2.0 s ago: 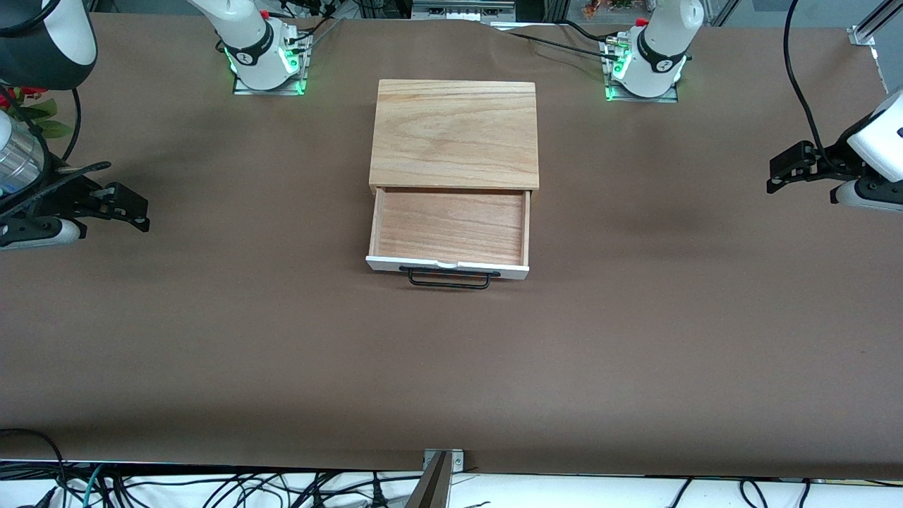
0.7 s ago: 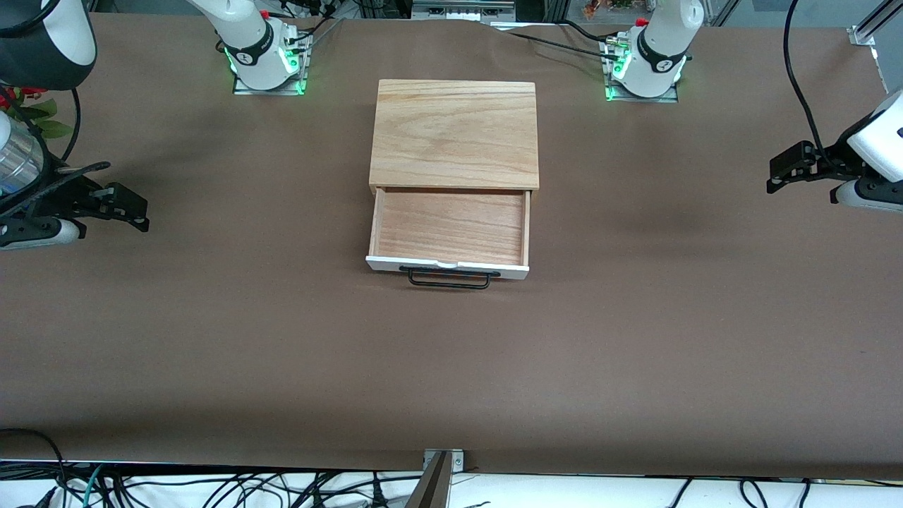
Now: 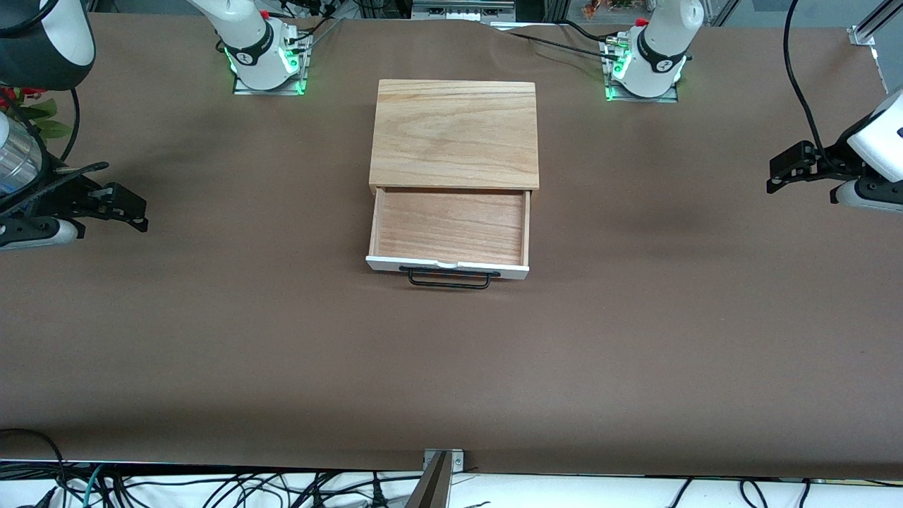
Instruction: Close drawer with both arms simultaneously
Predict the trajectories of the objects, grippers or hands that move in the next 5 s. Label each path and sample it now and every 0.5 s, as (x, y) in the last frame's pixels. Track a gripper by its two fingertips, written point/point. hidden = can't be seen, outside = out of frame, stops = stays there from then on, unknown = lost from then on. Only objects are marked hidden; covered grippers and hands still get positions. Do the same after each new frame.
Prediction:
robot's left gripper: (769, 189)/(828, 198) (769, 189)/(827, 198) (767, 189)/(826, 198) (708, 195)/(761, 210) (607, 240)/(652, 257) (536, 284)/(577, 296) (510, 294)/(548, 304) (488, 282)/(524, 292) (487, 282)/(523, 291) (478, 274)/(514, 282) (479, 271)/(515, 277)
robot's right gripper: (86, 234)/(143, 228) (85, 234)/(143, 228) (125, 242)/(175, 234) (220, 275)/(265, 263) (280, 299)/(322, 285) (322, 304)/(362, 289) (340, 301)/(378, 285) (354, 297)/(392, 280) (362, 293)/(399, 277) stops

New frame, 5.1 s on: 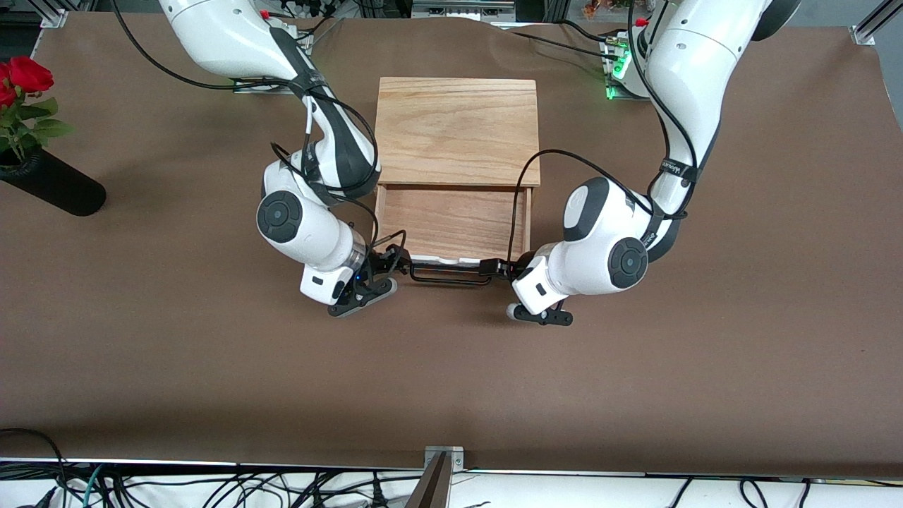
wooden drawer with white front: (451, 230) (453, 223) (453, 216) (453, 209) (451, 204) (452, 200) (453, 188) (454, 175) (455, 162) (455, 155) (455, 154)
robot's left gripper: (479, 270)/(515, 277) (480, 264)/(516, 271) (482, 253)/(517, 260) (480, 246)/(516, 252) (478, 241)/(514, 247) (477, 239)/(514, 245) (479, 224)/(515, 230) (481, 205)/(517, 212) (481, 193)/(518, 200) (480, 188)/(517, 195) (502, 202)/(540, 208)
robot's right gripper: (367, 288)/(404, 271) (372, 282)/(408, 265) (376, 271)/(412, 255) (376, 263)/(412, 246) (371, 256)/(407, 240) (364, 252)/(399, 237) (365, 243)/(400, 228) (365, 236)/(399, 220) (368, 214)/(402, 197) (367, 207)/(400, 190) (366, 206)/(400, 189)

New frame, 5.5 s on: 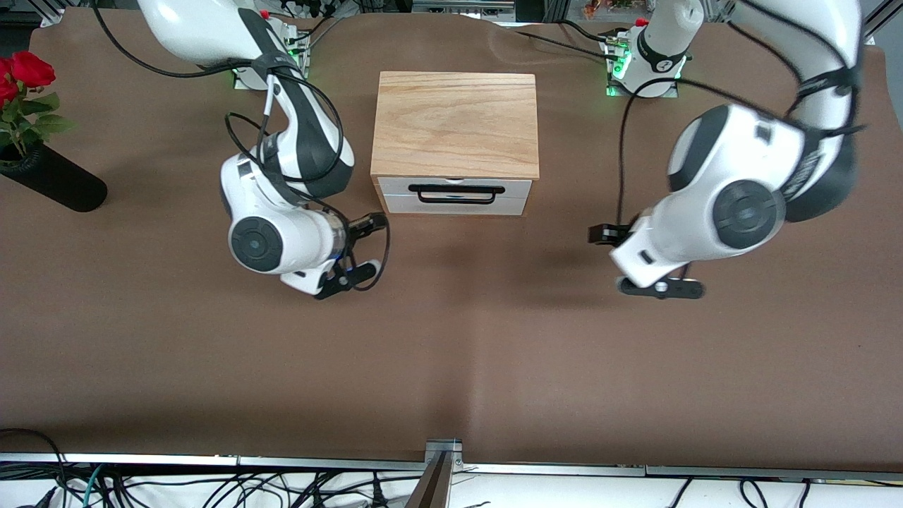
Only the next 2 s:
robot's left gripper: (595, 238)/(643, 242) (690, 245)/(743, 253) (744, 214)/(805, 218) (752, 181)/(812, 184) (762, 183)/(821, 184)
robot's right gripper: (343, 241)/(380, 224) (263, 288)/(308, 275) (172, 298)/(226, 293) (75, 254)/(130, 253) (90, 232)/(150, 227)

